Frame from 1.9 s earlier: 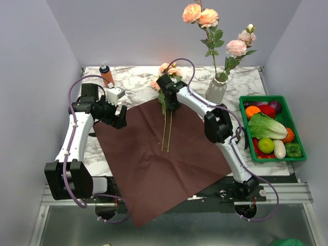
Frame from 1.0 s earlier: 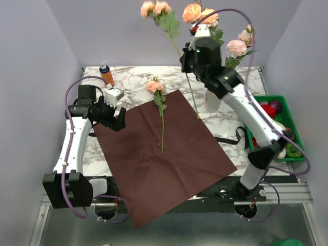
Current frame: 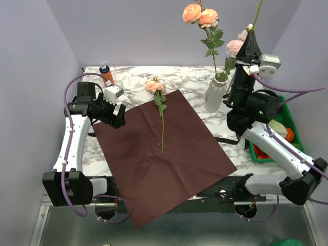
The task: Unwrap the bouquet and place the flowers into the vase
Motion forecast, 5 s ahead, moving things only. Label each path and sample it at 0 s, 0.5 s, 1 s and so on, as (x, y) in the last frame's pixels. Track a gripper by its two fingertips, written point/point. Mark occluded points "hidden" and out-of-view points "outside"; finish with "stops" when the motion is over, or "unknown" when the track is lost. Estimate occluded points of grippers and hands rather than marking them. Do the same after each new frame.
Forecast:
long-stemmed peach rose: (254, 26) (257, 18) (248, 17) (244, 17) (240, 20) (237, 22) (229, 43) (225, 78) (228, 76) stops
robot's left gripper: (111, 114)/(125, 122) (112, 112)/(125, 120) (113, 107)/(126, 114) (113, 104)/(126, 110) (113, 102)/(126, 109) (113, 102)/(126, 108) (113, 100)/(126, 107) (112, 101)/(126, 108) (112, 102)/(126, 109) (113, 105)/(126, 112) (112, 104)/(126, 112)
robot's right gripper: (253, 29)/(253, 29) (257, 18)/(257, 18) (244, 20)/(244, 20) (245, 18)/(245, 18) (239, 23)/(239, 23) (232, 30)/(232, 30) (246, 15)/(246, 15) (295, 14)/(295, 14) (235, 26)/(248, 27) (213, 61)/(220, 71) (212, 69)/(212, 83)

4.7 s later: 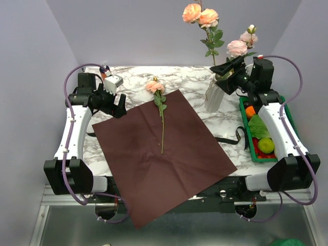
long-stemmed peach rose: (228, 76) (228, 76) (228, 75) (229, 65) (229, 33) (210, 20) (228, 21) (227, 22) (231, 24) stops
robot's left gripper: (113, 105)/(126, 112) (111, 104)/(125, 112) (110, 103)/(124, 111) (109, 102)/(123, 111) (108, 102)/(123, 111) (108, 102)/(123, 111) (108, 103)/(123, 111) (108, 103)/(123, 111) (109, 99)/(123, 107) (109, 99)/(123, 107) (110, 96)/(124, 104)
robot's right gripper: (211, 69)/(215, 82) (213, 67)/(212, 77) (213, 65)/(211, 73) (211, 73)/(211, 73) (214, 53)/(214, 53) (210, 51)/(210, 51) (226, 48)/(226, 48) (224, 48)/(224, 48) (224, 53)/(224, 53) (227, 56)/(227, 56) (225, 60)/(225, 60)

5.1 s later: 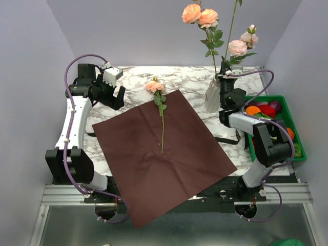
long-stemmed peach rose: (233, 25) (228, 30) (224, 33) (221, 32) stops
short-stemmed peach rose: (159, 106) (159, 106) (159, 106) (159, 106) (159, 106) (159, 106) (159, 106) (159, 106) (159, 99) (167, 62) (196, 34)
robot's left gripper: (110, 96)/(124, 104) (110, 95)/(123, 103) (113, 95)/(126, 104) (116, 95)/(130, 103) (112, 96)/(127, 104) (108, 98)/(124, 107) (108, 100)/(124, 109) (108, 101)/(124, 110) stops
robot's right gripper: (223, 61)/(223, 61) (214, 68)/(225, 67) (218, 73)/(234, 71) (220, 68)/(239, 64) (159, 98)/(174, 91) (150, 106)/(164, 100) (155, 113)/(167, 110) (156, 117)/(165, 115) (163, 115)/(163, 115) (170, 73)/(170, 73) (216, 52)/(216, 52)

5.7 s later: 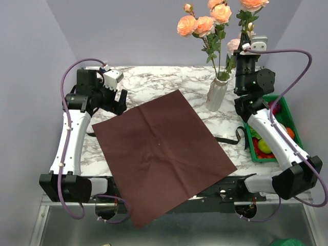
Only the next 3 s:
short-stemmed peach rose: (247, 27) (242, 29) (242, 30) (245, 31) (225, 36) (215, 63) (215, 63)
robot's right gripper: (244, 32)/(244, 32) (237, 34)/(237, 34) (239, 38)/(239, 38) (241, 40)/(241, 40) (222, 45)/(243, 43) (226, 62)/(247, 60) (221, 105)/(238, 103)

